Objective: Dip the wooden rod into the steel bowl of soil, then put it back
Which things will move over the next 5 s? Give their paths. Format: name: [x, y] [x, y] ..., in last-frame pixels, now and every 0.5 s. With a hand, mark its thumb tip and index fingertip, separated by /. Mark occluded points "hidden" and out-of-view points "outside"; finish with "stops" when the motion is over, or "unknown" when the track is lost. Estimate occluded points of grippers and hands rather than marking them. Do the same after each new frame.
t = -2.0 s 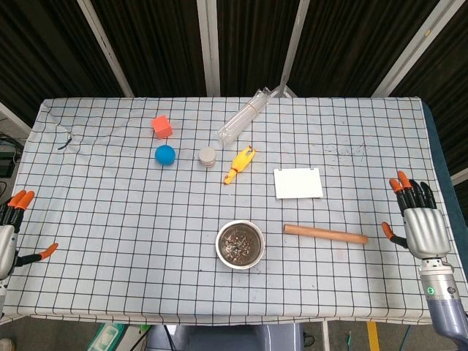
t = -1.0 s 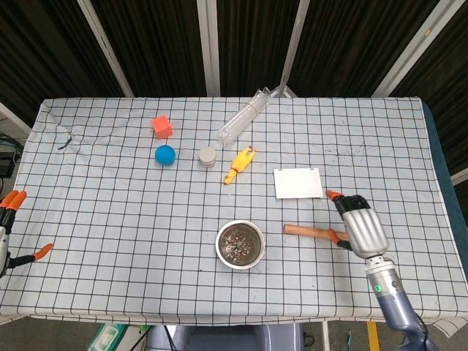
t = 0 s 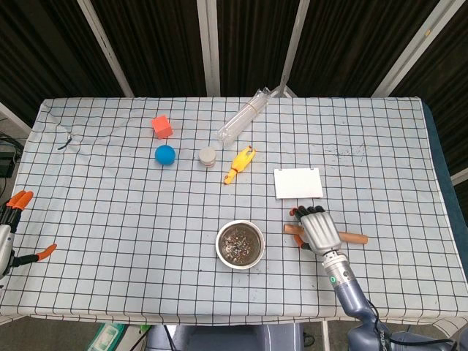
wooden rod: [325, 234] [325, 234] [325, 234] [326, 235] [326, 234] [324, 230] [324, 230] [322, 231] [317, 226] [309, 210] [291, 213]
right robot hand: [295, 235]/[291, 213] [294, 237]/[290, 216] [299, 238]/[294, 220] [301, 235]/[298, 223] [301, 234]/[299, 224] [300, 231]/[298, 220] [300, 231]/[298, 220] [299, 231]/[296, 220] [297, 226]/[295, 214] [295, 208]/[298, 194] [282, 212]/[285, 196]

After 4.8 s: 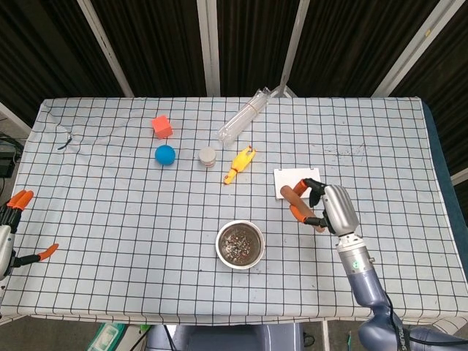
wooden rod: [302, 209] [268, 220] [248, 227] [236, 232] [235, 227] [237, 228] [238, 232] [239, 230] [243, 230] [243, 231] [266, 211]
right robot hand: [291, 206]/[295, 192] [263, 224]/[266, 206] [244, 228]/[247, 209] [233, 232]/[237, 212] [233, 228]/[237, 208] [235, 229]/[239, 210] [236, 233]/[239, 214] [237, 232]/[240, 213] [240, 232]/[244, 213] [241, 232]/[244, 214] [262, 216]/[264, 198]

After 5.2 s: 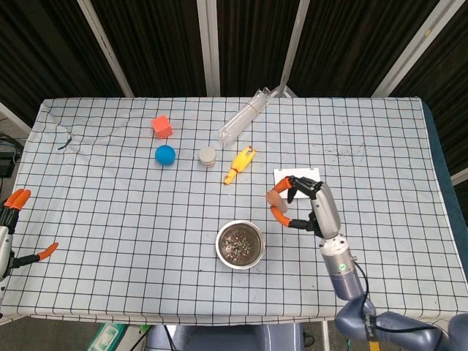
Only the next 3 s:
wooden rod: [277, 202] [340, 200] [368, 211] [356, 223] [352, 228] [350, 228] [347, 227]
right robot hand: [272, 208]/[275, 189] [319, 201]/[321, 187] [344, 213]/[344, 199] [334, 227]/[332, 215] [331, 231]/[323, 211] [341, 232]/[334, 201] [355, 232]/[349, 191]

